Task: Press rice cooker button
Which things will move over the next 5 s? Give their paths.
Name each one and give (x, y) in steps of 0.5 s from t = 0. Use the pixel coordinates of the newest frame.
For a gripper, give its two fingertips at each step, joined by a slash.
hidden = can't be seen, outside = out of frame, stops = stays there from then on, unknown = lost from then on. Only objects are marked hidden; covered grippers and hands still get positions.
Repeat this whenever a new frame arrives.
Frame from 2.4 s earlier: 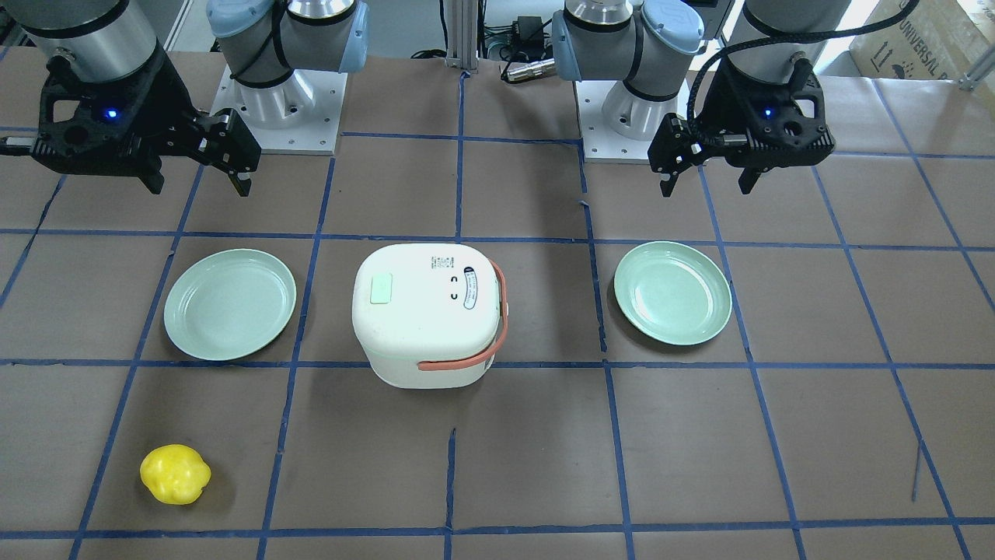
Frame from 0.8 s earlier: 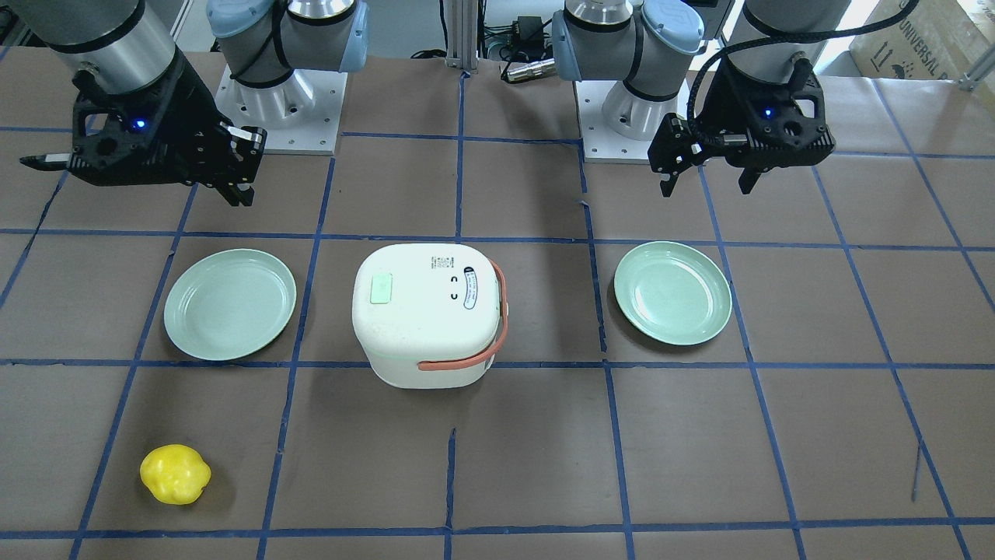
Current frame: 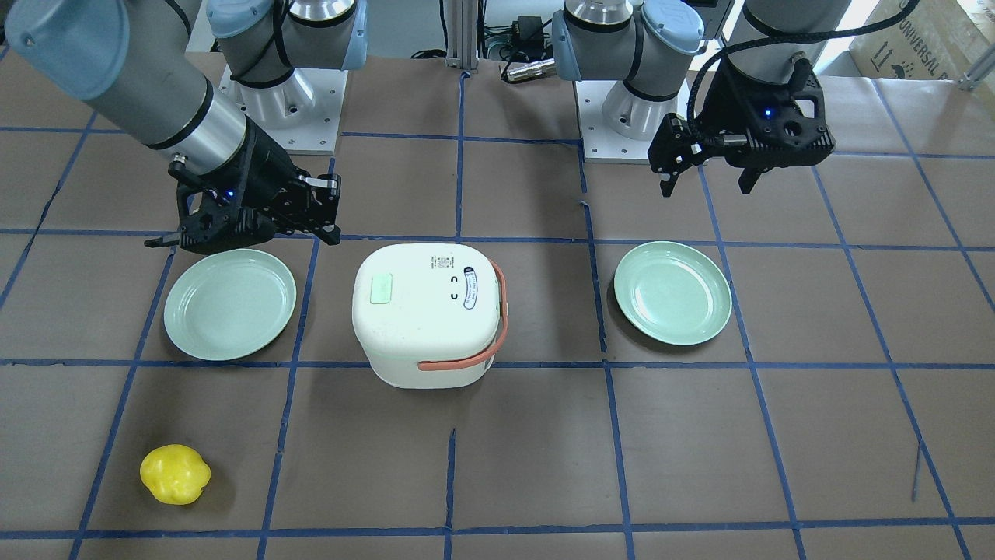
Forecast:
white rice cooker lid: (426, 297) (426, 297) (426, 297) (426, 297) (426, 297) (426, 297) (426, 297) (426, 297) (426, 297) (427, 294) (441, 275)
robot's right gripper: (237, 107)/(236, 107) (267, 130)/(267, 130) (270, 153)/(270, 153) (273, 168)/(273, 168) (274, 169)/(274, 169) (277, 168)/(276, 168) (280, 171)/(280, 171) (279, 174)/(279, 174) (279, 175)/(278, 175) (295, 167)/(269, 170) (302, 114)/(221, 119)

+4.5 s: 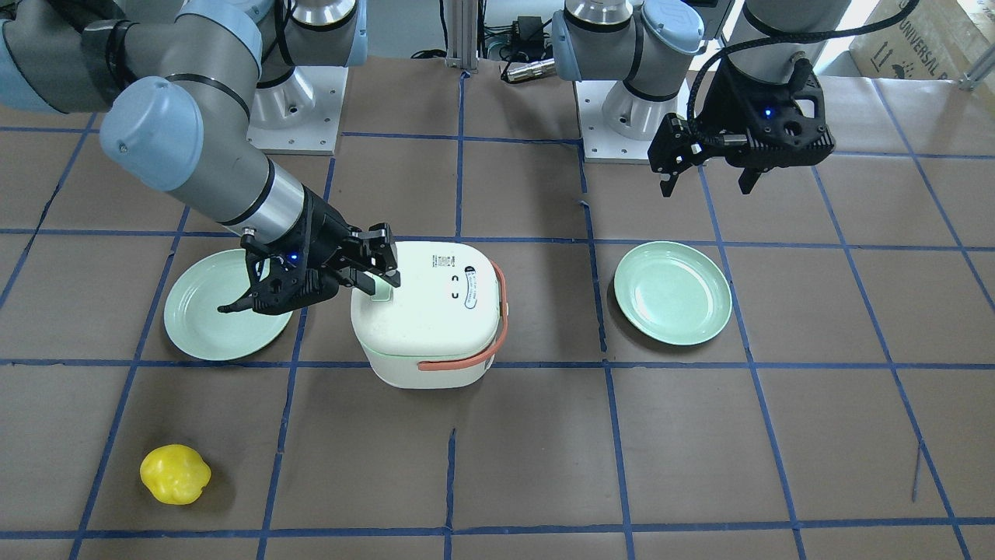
white rice cooker lid: (426, 296) (440, 277) (462, 266) (488, 260) stops
robot's right gripper: (292, 169)/(270, 171) (304, 119)/(226, 124) (240, 63)/(140, 54) (170, 2)/outside (138, 29)/(28, 6) (149, 45)/(39, 24) (165, 58)/(60, 40) (169, 63)/(65, 46) (176, 64)/(75, 48) (156, 61)/(51, 39) (134, 58)/(26, 31)

